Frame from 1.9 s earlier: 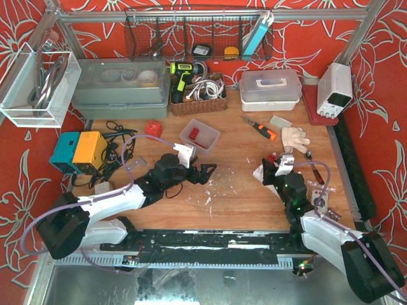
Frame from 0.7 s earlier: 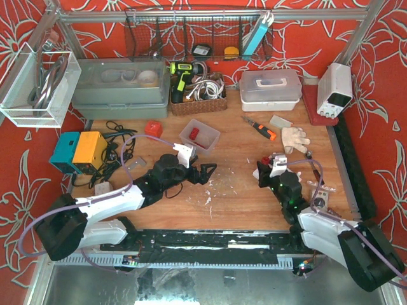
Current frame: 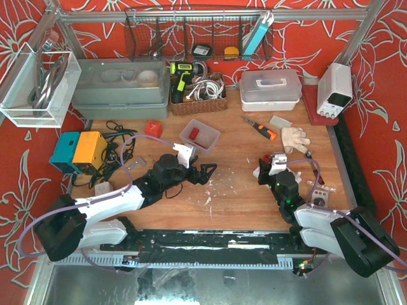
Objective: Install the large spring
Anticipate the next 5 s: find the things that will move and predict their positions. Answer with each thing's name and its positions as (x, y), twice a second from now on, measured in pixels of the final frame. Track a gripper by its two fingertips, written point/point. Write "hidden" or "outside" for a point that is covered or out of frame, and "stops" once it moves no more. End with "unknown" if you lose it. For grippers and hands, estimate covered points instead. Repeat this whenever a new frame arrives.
red coil spring: (266, 159) (264, 159) (262, 164) (259, 170) (259, 170) hidden (259, 170) stops
robot's left gripper: (198, 157)/(216, 165) (198, 157)/(216, 165) (198, 156)/(215, 165) (197, 156)/(215, 164) (192, 149)/(210, 152) (205, 123)/(217, 124) (200, 125)/(205, 128) (193, 131)/(200, 134) (191, 134)/(199, 138) (194, 135)/(199, 138) (197, 123)/(203, 126)
robot's right gripper: (260, 159)/(267, 158) (257, 160)/(265, 159) (255, 161)/(263, 160) (252, 159)/(269, 158) (255, 147)/(281, 143) (246, 161)/(270, 155) (259, 159)/(284, 154) (261, 158)/(286, 154) (262, 157)/(288, 153) (263, 157)/(288, 153) (258, 157)/(283, 153)

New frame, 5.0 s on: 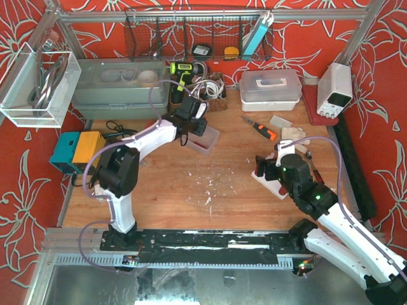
red coil spring: hidden (209, 134) (224, 158) (229, 162) (229, 163) hidden hidden hidden hidden (296, 175) (296, 175)
robot's left gripper: (197, 122)/(204, 125) (211, 138)/(216, 143) (224, 158)/(227, 165) (226, 160)/(229, 168) (220, 151)/(233, 173) (203, 147)/(223, 161) (199, 152)/(218, 166) (200, 153)/(219, 168) (200, 153)/(220, 168) (199, 153)/(219, 167) (191, 146)/(214, 152)
robot's right gripper: (257, 156)/(283, 153) (252, 153)/(273, 150) (231, 160)/(241, 156) (224, 162)/(229, 160) (232, 158)/(238, 156) (280, 155)/(289, 156) (299, 162)/(308, 165) (300, 166)/(308, 170) (297, 168)/(305, 172) (294, 166)/(306, 172) (275, 144)/(296, 149)

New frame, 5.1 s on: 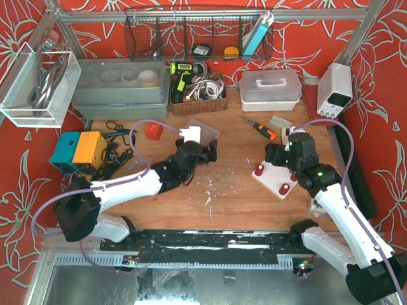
red coil spring: hidden (200, 145) (200, 145) (200, 145) (201, 145) (202, 146) (203, 146) (205, 146) (205, 146) (205, 147) (207, 150)
robot's left gripper: (191, 138)/(216, 140) (196, 123)/(207, 114) (198, 135)/(205, 127) (192, 142)/(198, 135) (194, 146)/(200, 138) (196, 147)/(201, 139) (196, 147)/(200, 143) (197, 141)/(199, 139) (196, 136)/(201, 132) (198, 143)/(206, 140) (201, 148)/(209, 146)

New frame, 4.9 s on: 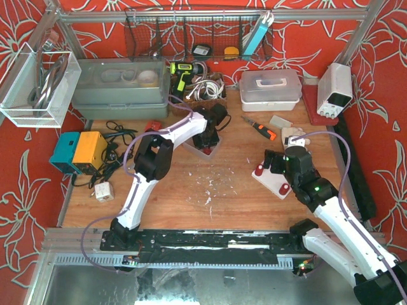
red coil spring: (207, 150) (207, 151) (204, 136) hidden (216, 152) (226, 167) (230, 169) hidden hidden hidden (255, 157)
robot's left gripper: (201, 148)/(209, 146) (202, 148)/(208, 146) (201, 129)/(207, 128) (198, 130)/(205, 130) (218, 147)/(223, 153) (230, 164)/(233, 171) (232, 166)/(235, 174) (232, 170)/(234, 177) (232, 169)/(234, 176) (229, 162)/(236, 182) (213, 155)/(228, 177)
robot's right gripper: (266, 151)/(292, 153) (266, 151)/(292, 153) (266, 151)/(292, 153) (264, 152)/(289, 154) (248, 150)/(263, 147) (233, 163)/(245, 159) (225, 172)/(237, 167) (224, 175)/(232, 172) (226, 174)/(232, 171) (230, 169)/(237, 167) (247, 161)/(254, 159)

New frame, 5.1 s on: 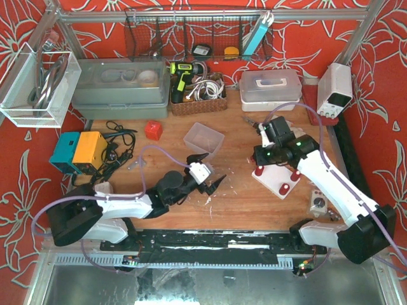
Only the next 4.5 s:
red coil spring: (255, 157) (273, 149) (273, 151) (273, 153) (271, 156) stops
robot's left gripper: (209, 154)/(225, 175) (201, 162)/(217, 183) (201, 161)/(217, 182) (201, 161)/(217, 182) (199, 160)/(216, 180) (189, 145)/(211, 160) (142, 142)/(165, 145) (135, 149)/(158, 151) stops
robot's right gripper: (254, 157)/(261, 156) (272, 148)/(280, 148) (272, 149)/(279, 149) (271, 149)/(278, 150) (268, 151)/(278, 152) (278, 126)/(302, 128) (281, 143)/(306, 141) (275, 145)/(299, 142) (278, 143)/(302, 142) (283, 143)/(307, 145)

